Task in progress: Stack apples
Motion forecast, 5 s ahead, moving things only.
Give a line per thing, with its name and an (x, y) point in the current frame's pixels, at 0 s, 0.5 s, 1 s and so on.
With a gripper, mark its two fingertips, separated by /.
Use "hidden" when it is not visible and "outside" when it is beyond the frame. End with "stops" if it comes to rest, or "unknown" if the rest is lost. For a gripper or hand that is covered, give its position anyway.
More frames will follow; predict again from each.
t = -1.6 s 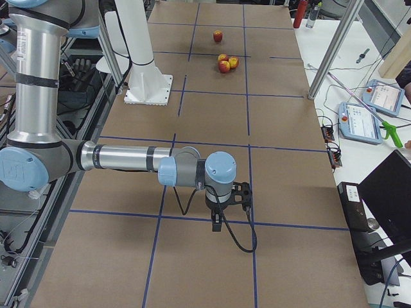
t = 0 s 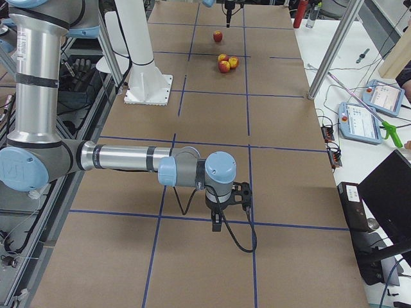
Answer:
red-yellow apple: (218, 36) (218, 36) (218, 36) (218, 36) (218, 36) (219, 36) (223, 39) (226, 43) (226, 50) (227, 53) (228, 54)
right gripper: (228, 28)/(228, 23) (225, 31)/(225, 27) (221, 35)/(221, 31) (218, 39)/(218, 34) (218, 39)/(218, 35) (219, 39)/(219, 36) (224, 41)/(224, 38) (226, 45)/(226, 42) (227, 52)/(227, 49) (228, 56)/(228, 52) (229, 57)/(229, 53)

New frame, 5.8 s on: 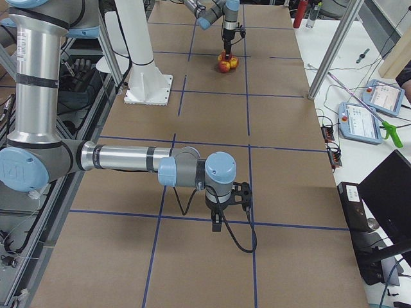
right gripper: (227, 58)/(227, 55) (227, 58)/(227, 54) (227, 58)/(227, 53) (230, 50)/(230, 45) (237, 33)/(237, 28) (237, 14)/(237, 10) outside outside outside outside outside

